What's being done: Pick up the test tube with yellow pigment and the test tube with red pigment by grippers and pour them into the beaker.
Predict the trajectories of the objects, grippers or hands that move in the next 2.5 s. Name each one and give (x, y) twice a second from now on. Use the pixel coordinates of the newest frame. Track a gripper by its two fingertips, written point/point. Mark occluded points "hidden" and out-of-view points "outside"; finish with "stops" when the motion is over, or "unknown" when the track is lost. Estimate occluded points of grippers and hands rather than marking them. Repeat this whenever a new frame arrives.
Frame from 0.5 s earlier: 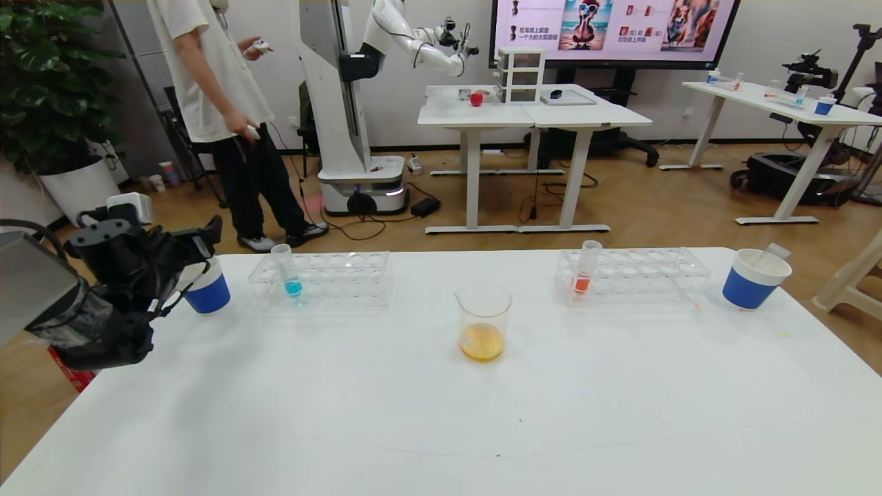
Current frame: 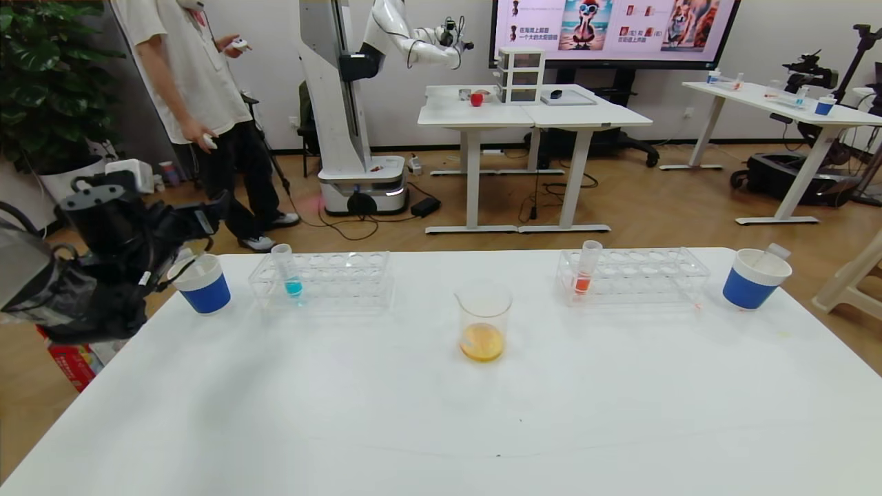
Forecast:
robot's left gripper: (168, 205)/(227, 195) (210, 151)/(274, 147) (143, 107)/(228, 102) outside/(98, 154) outside outside

